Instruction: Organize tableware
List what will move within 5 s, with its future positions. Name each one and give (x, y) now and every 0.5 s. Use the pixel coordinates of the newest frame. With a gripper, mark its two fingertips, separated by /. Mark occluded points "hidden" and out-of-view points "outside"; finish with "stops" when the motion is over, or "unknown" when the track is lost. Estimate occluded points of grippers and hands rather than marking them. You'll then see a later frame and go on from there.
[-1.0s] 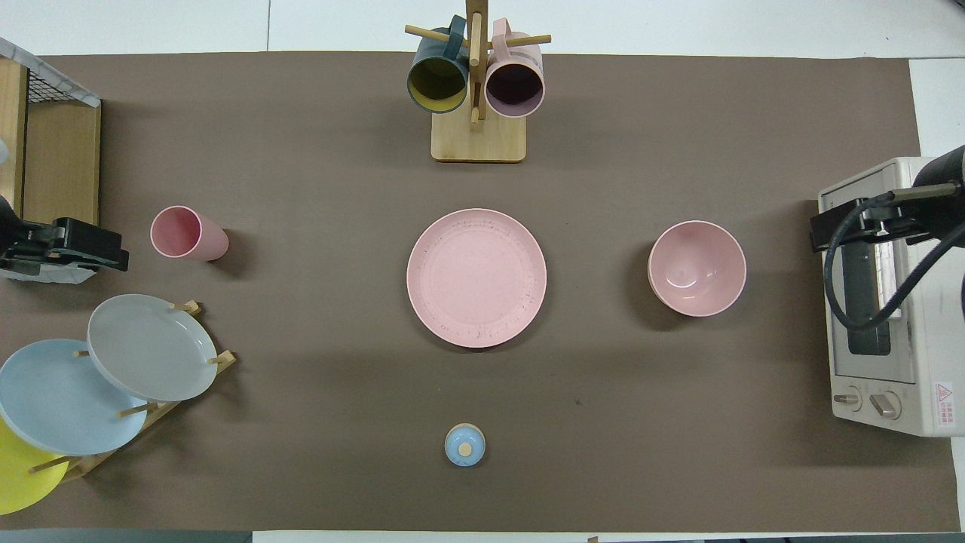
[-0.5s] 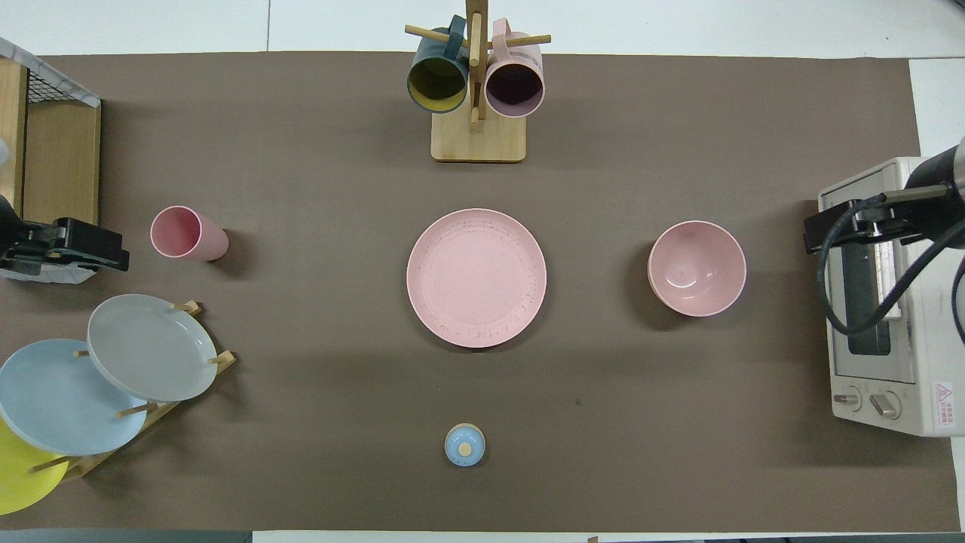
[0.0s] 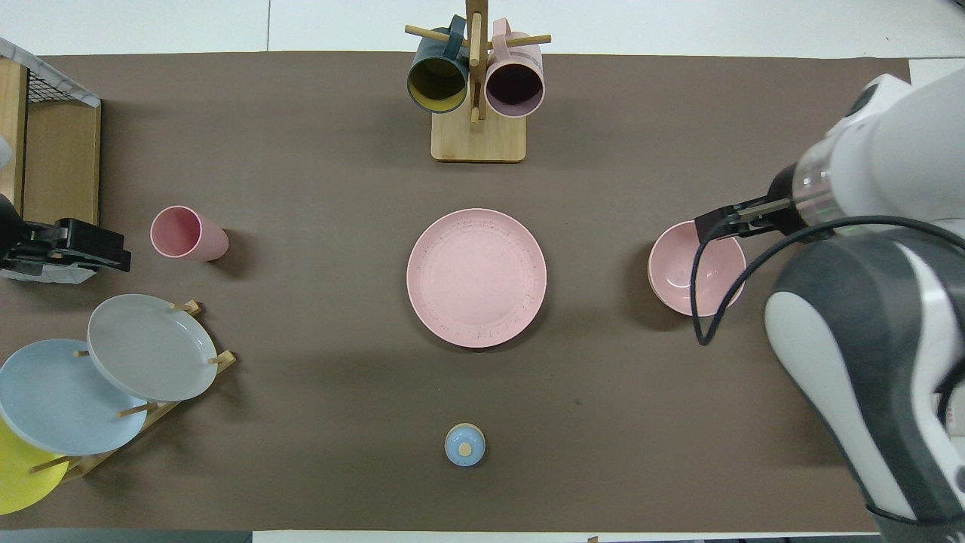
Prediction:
pink bowl: (697, 268) (697, 268) (697, 268) (697, 268) hidden (479, 270) (478, 270) (482, 275) hidden hidden (482, 275)
robot's left gripper: (119, 260)/(36, 264) (157, 288)/(76, 287) (148, 280)/(66, 281) (148, 266)/(65, 270) (134, 266)/(51, 272) (155, 247)/(76, 253) (224, 210)/(163, 215) (232, 223)/(173, 228) (232, 234)/(179, 241) (223, 231)/(204, 234) (205, 204)/(201, 205)
robot's right gripper: (785, 216)/(710, 231) (696, 228)/(638, 239) (673, 256)/(629, 262) (649, 264)/(643, 265) (558, 260)/(555, 260) (430, 277)/(427, 277) (428, 276)/(426, 277) (438, 281)/(434, 281) (486, 236)/(439, 242) (768, 194)/(681, 203) (858, 230)/(773, 242)

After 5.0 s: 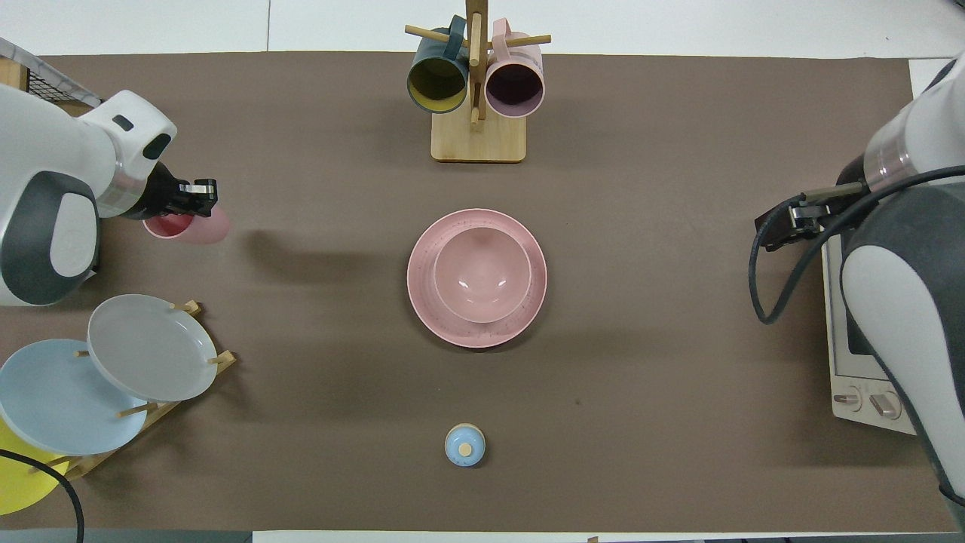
pink cup: (185, 219) (364, 249) hidden hidden hidden hidden hidden (488, 282) stops
robot's left gripper: (203, 207)/(200, 208) (370, 213)/(366, 214) (497, 256)/(494, 257) (506, 269)/(503, 270) (508, 273)/(505, 274) (512, 277)/(508, 279) (495, 235)/(449, 256) (416, 203)/(351, 233) (179, 211)/(92, 227) (157, 264)/(71, 271) (120, 274)/(30, 284)
robot's right gripper: (855, 228)/(769, 240) (891, 230)/(808, 245) (895, 236)/(812, 251) (907, 239)/(824, 253) (907, 239)/(823, 253) (911, 239)/(826, 252) (916, 234)/(831, 246) (905, 242)/(823, 250) (907, 235)/(823, 244) (914, 238)/(831, 246) (914, 239)/(831, 246)

